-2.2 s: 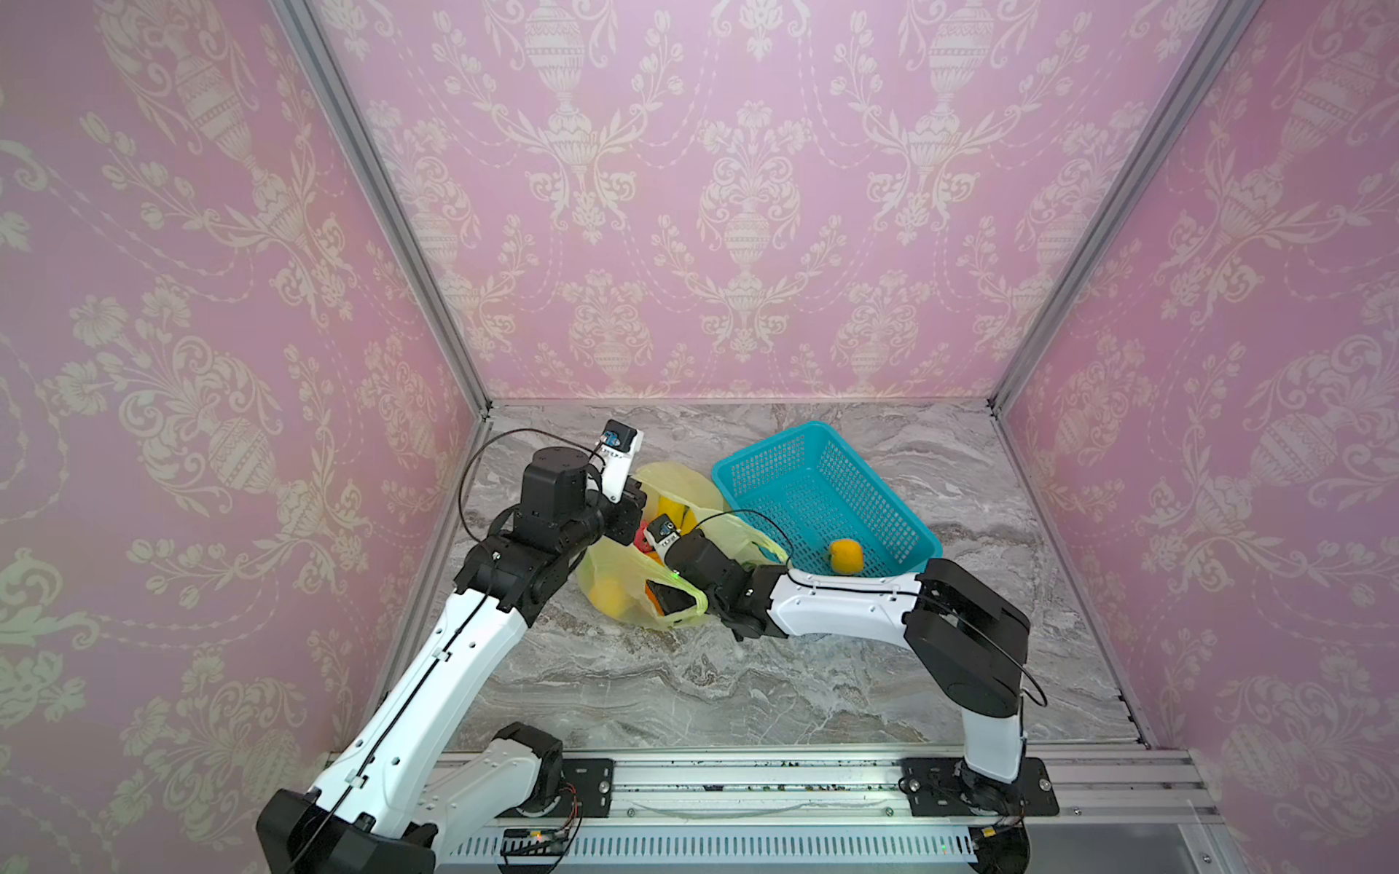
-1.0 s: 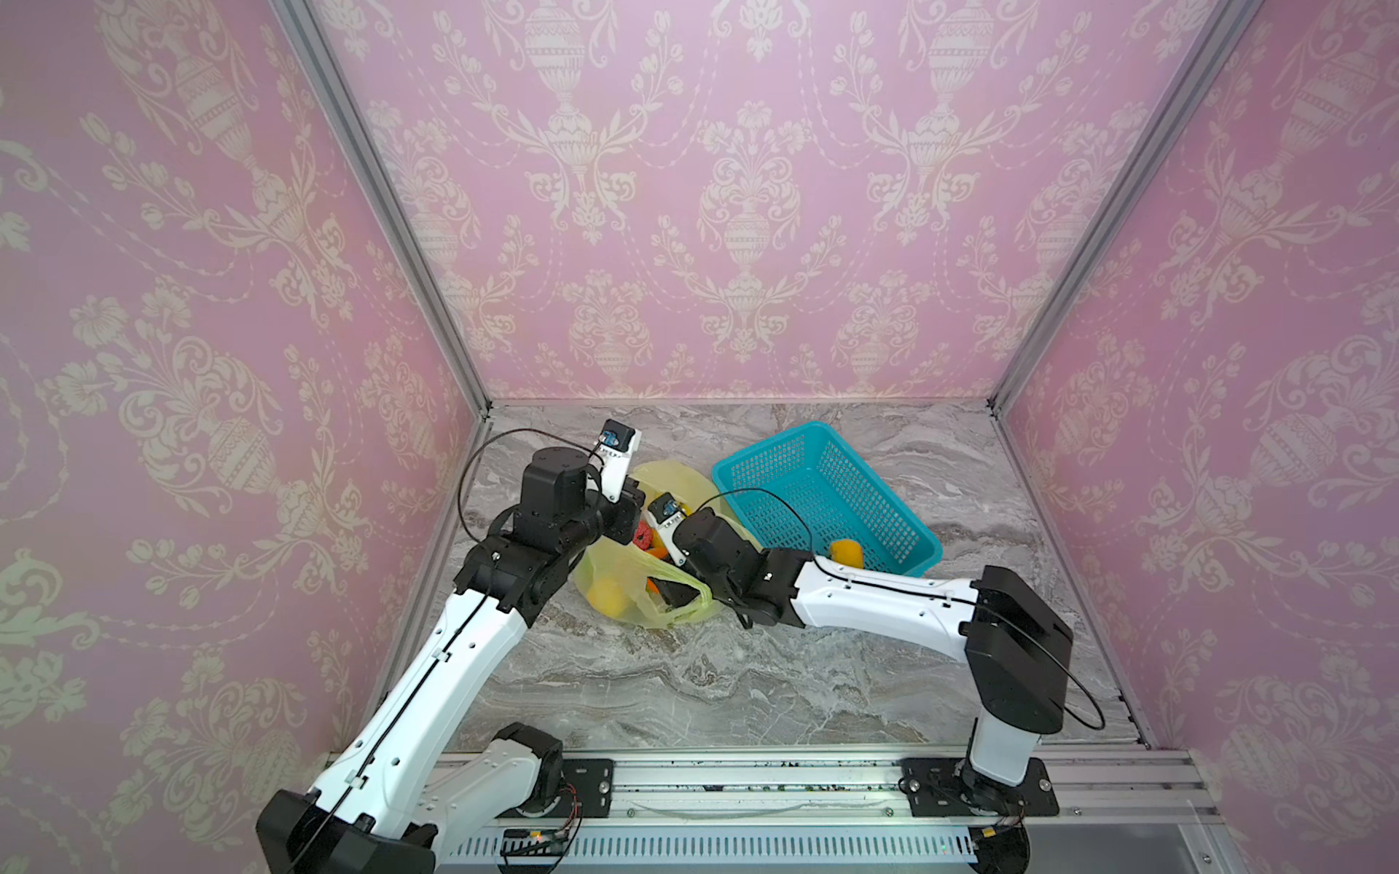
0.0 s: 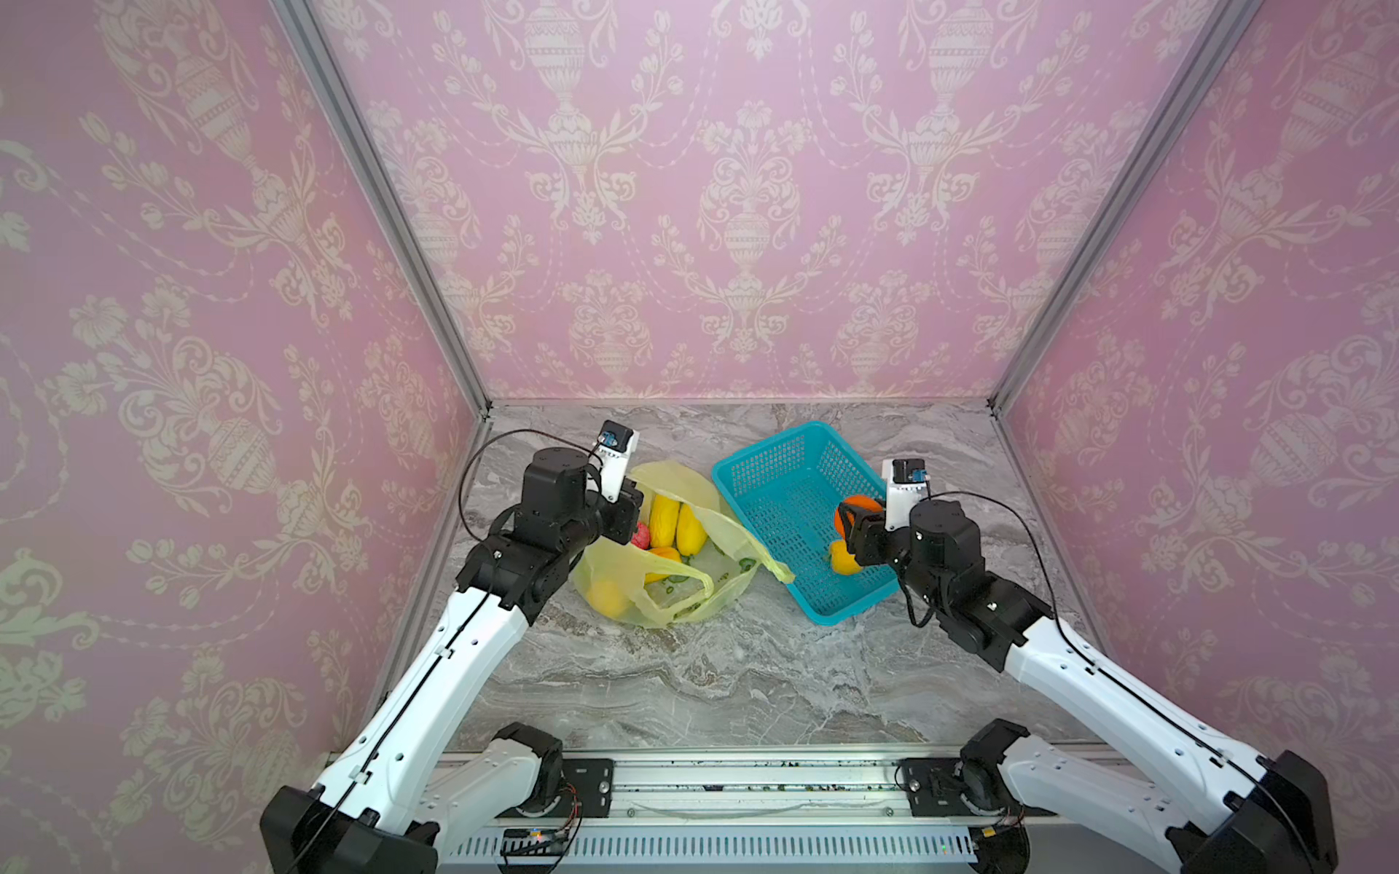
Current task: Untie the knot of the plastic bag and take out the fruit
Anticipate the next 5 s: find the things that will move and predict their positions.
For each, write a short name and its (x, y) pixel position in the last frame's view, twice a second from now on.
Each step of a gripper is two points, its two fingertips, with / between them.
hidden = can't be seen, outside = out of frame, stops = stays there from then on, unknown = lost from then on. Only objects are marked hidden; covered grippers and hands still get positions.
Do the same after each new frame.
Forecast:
orange: (857, 518) (847, 536) (860, 540) (869, 540) (850, 542) (837, 547) (837, 556) (837, 564) (837, 566) hidden hidden
robot's right gripper: (840, 506)/(870, 504) (829, 523)/(857, 524) (849, 520)/(877, 524) (862, 518)/(892, 524) (822, 523)/(849, 523) (825, 536)/(856, 535) (827, 523)/(869, 521) (812, 537)/(832, 525) (716, 599)/(729, 578) (714, 568)/(722, 559) (723, 575)/(727, 570)

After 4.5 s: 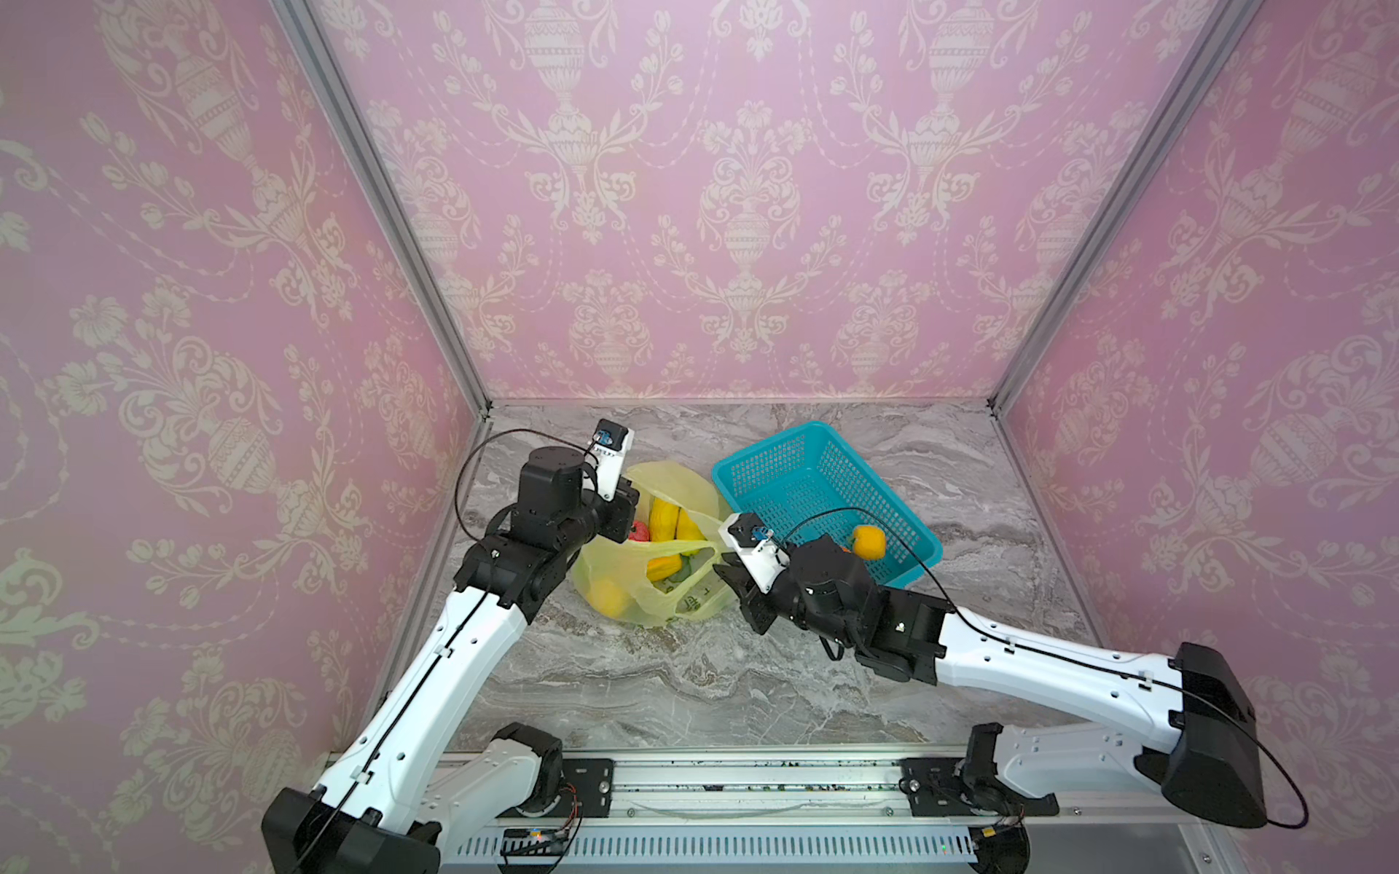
yellow lemon: (610, 597) (609, 597) (608, 597) (606, 597) (614, 595) (624, 595) (651, 591) (739, 563) (835, 530) (851, 530) (841, 537)
robot's right gripper: (714, 568)/(722, 559) (723, 575)/(727, 570) (660, 582)/(674, 564) (626, 592)/(651, 567) (600, 600)/(624, 579) (583, 594)/(608, 576) (614, 596)/(633, 581) (692, 567)/(712, 547) (822, 521)/(849, 511) (850, 521)/(875, 523) (830, 516)/(854, 519)

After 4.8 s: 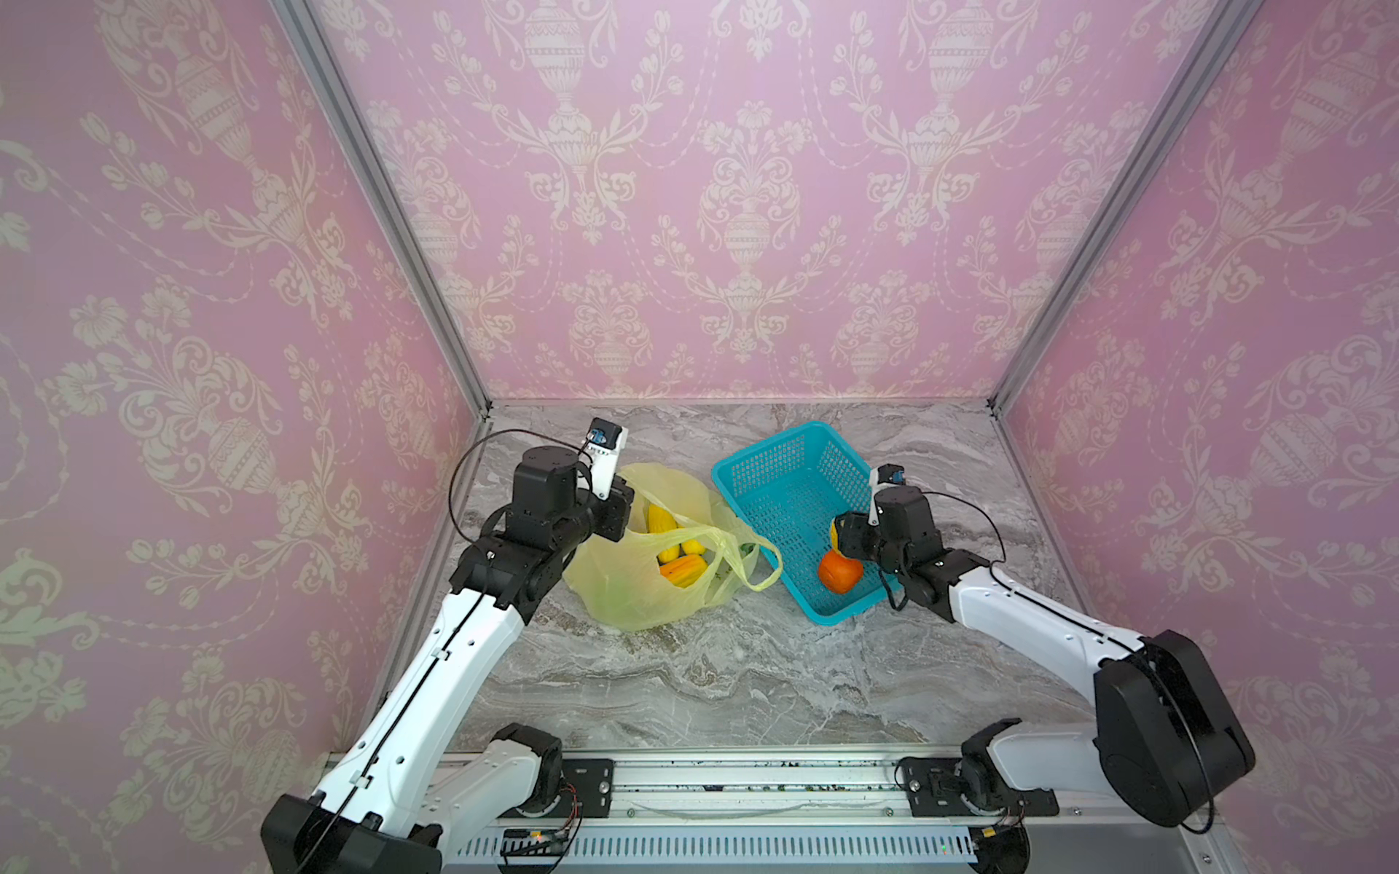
robot's right gripper: (837, 520)/(861, 524) (815, 522)/(839, 525) (809, 525)/(842, 529) (820, 517)/(851, 515) (760, 566)/(779, 546) (718, 593)/(731, 571) (703, 582)/(714, 564) (723, 555)/(731, 546) (664, 590)/(676, 571) (637, 605)/(647, 589) (637, 587)/(663, 555)

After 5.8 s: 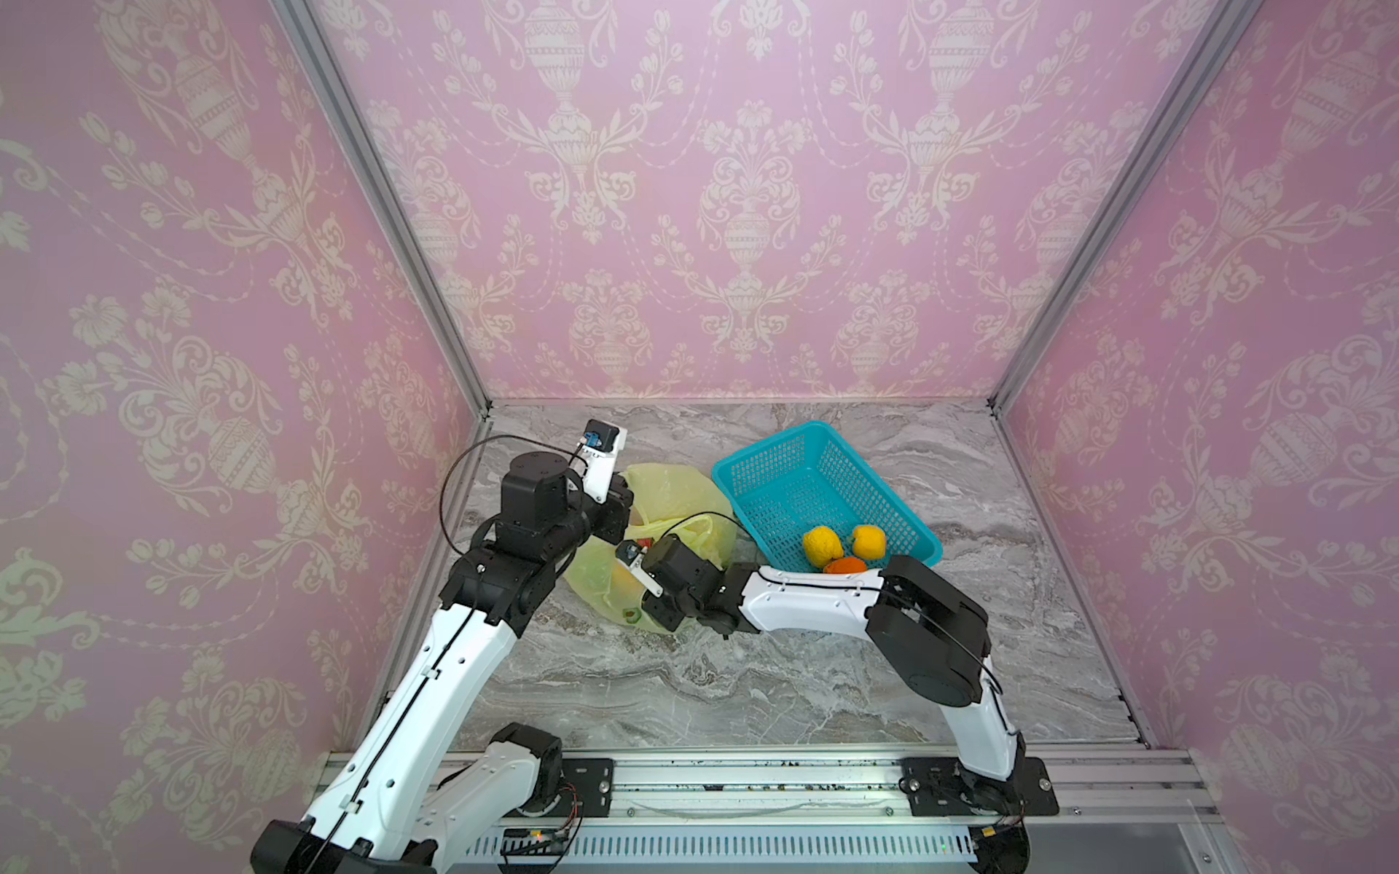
long orange-yellow mango: (649, 566) (658, 555) (739, 551) (830, 516) (849, 508) (835, 516) stops
robot's left gripper: (629, 478)/(629, 478) (629, 478)/(629, 478) (627, 477)/(627, 477) (626, 477)/(626, 477) (626, 477)/(626, 477) (626, 477)/(627, 477) (626, 477)/(627, 477) (626, 477)/(626, 477) (626, 477)/(626, 477) (626, 477)/(626, 477) (613, 442)/(614, 442)
robot's right gripper: (645, 594)/(656, 579) (671, 573)/(683, 557) (740, 570)/(754, 554) (844, 523)/(863, 517) (836, 520)/(853, 521) (834, 519)/(850, 521) (839, 519)/(864, 523) (846, 520)/(877, 525) (797, 546)/(814, 533) (704, 585)/(720, 561) (675, 537)/(675, 536)

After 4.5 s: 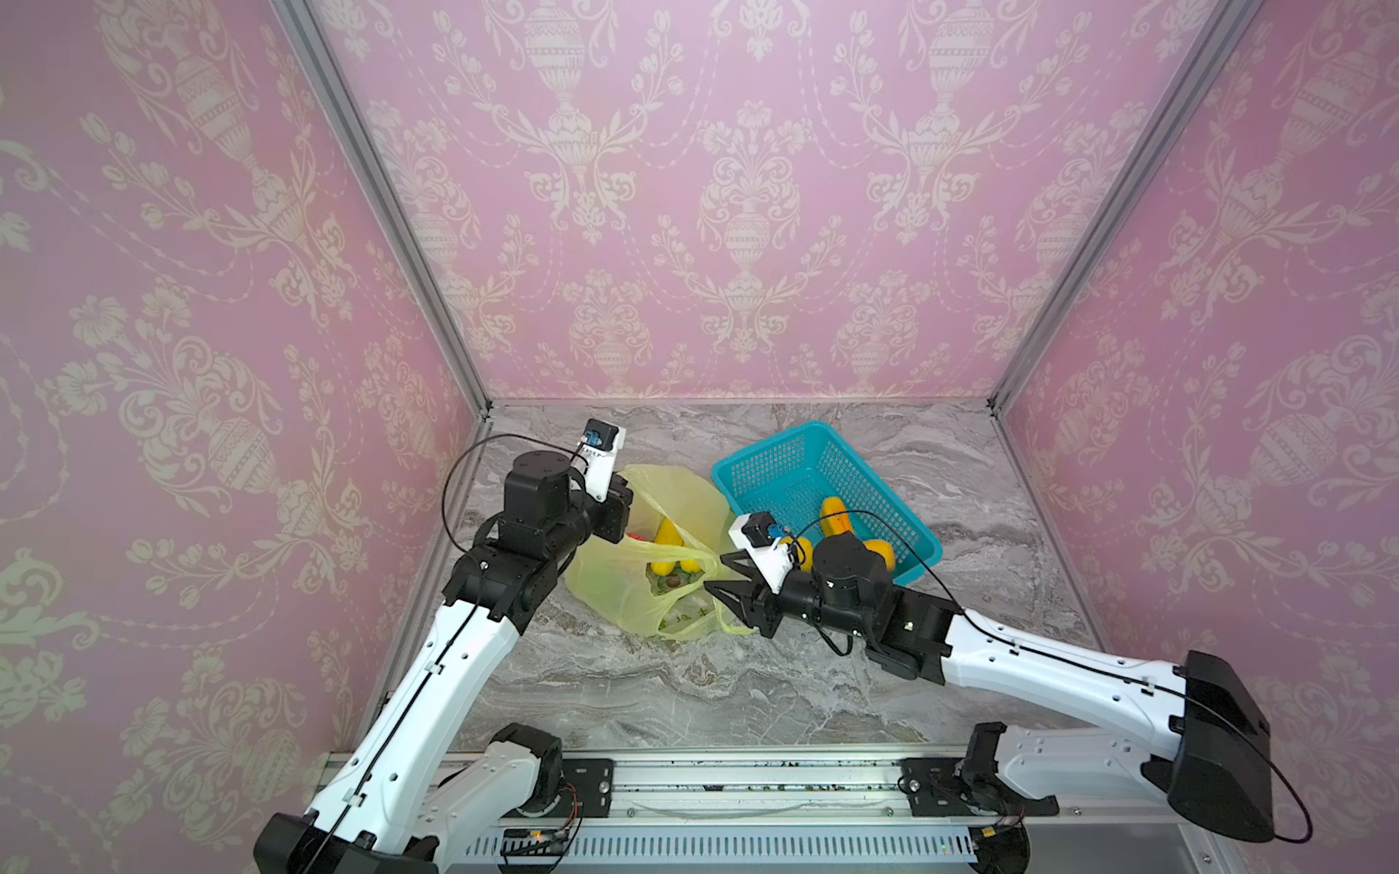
yellow plastic bag: (660, 555) (643, 533) (627, 518) (639, 538) (644, 544) (645, 544) (645, 544) (645, 542) stops
long yellow fruit: (667, 544) (665, 544) (649, 524) (649, 529) (649, 529) (649, 529) (648, 526) stops
short yellow mango: (689, 553) (686, 553) (671, 531) (673, 529) (673, 529) (673, 529) (673, 529) hidden hidden hidden hidden
robot's left gripper: (626, 477)/(626, 477) (613, 442)/(614, 442) (596, 435)/(597, 435) (609, 486)/(609, 487) (606, 486)/(606, 486) (610, 483)/(610, 483) (620, 483)/(620, 483) (627, 484)/(627, 484) stops
robot's right gripper: (704, 585)/(720, 561) (675, 537)/(675, 536) (657, 562)/(658, 561) (598, 656)/(601, 643) (655, 637)/(664, 610) (660, 601)/(665, 593) (649, 565)/(662, 556) (661, 541)/(694, 525) (658, 532)/(688, 519) (680, 532)/(687, 529) (687, 516)/(692, 514)

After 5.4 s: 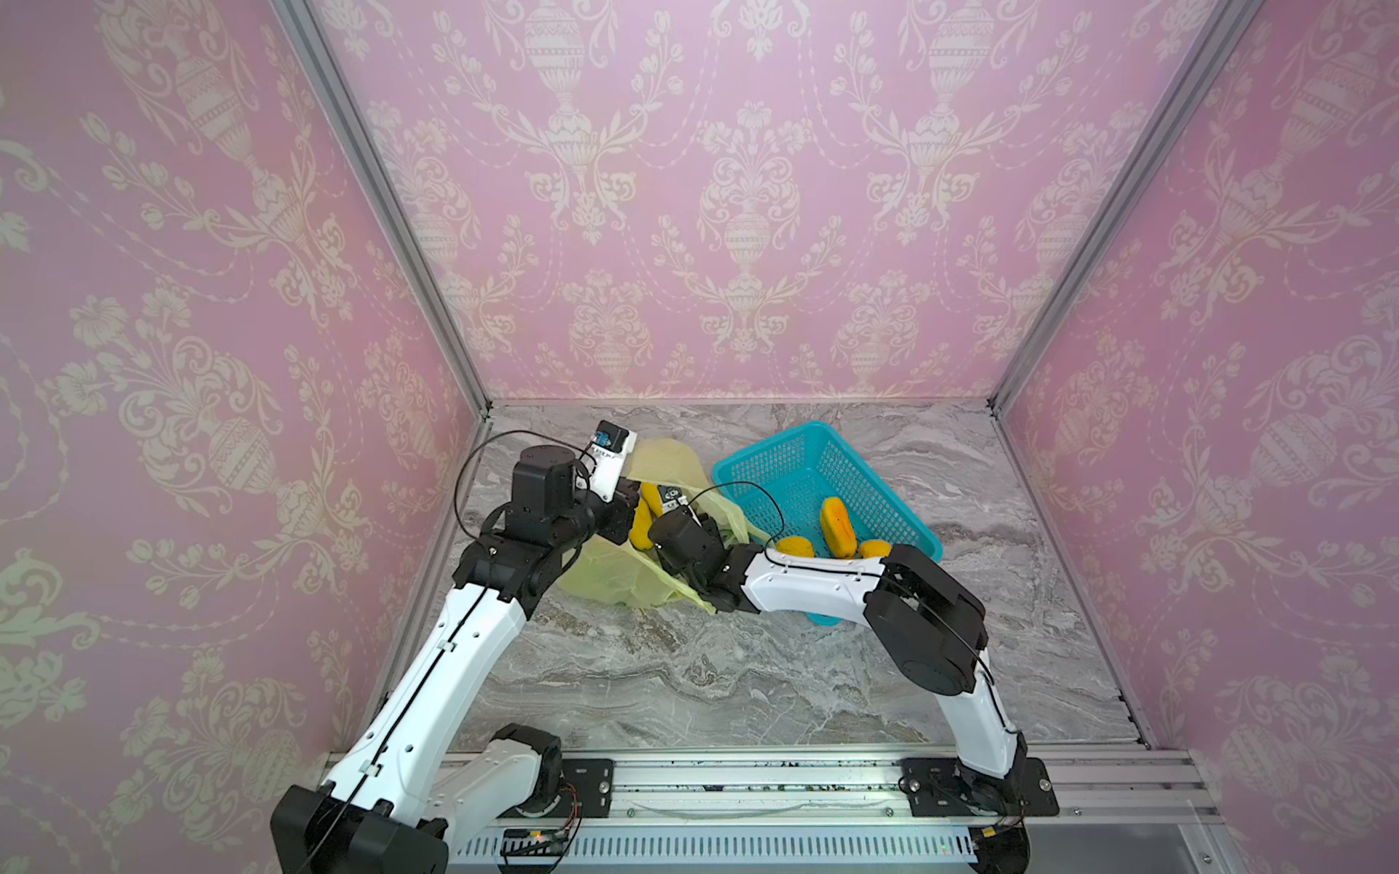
long yellow fruit: (643, 520) (657, 534) (649, 527) hidden hidden (696, 504) (800, 480) (847, 491) (836, 496) (816, 501) (800, 509)
short yellow mango: (658, 505) (683, 529) (675, 529) hidden (684, 524) stops
robot's right gripper: (663, 530)/(687, 519) (630, 561)/(668, 545) (645, 543)/(683, 530) (643, 545)/(672, 534) (660, 550)/(676, 543) (687, 535)/(702, 524) (766, 517)/(780, 508) (858, 499)/(872, 502) (824, 506)/(836, 509) (811, 504)/(833, 510) (811, 499)/(829, 499)

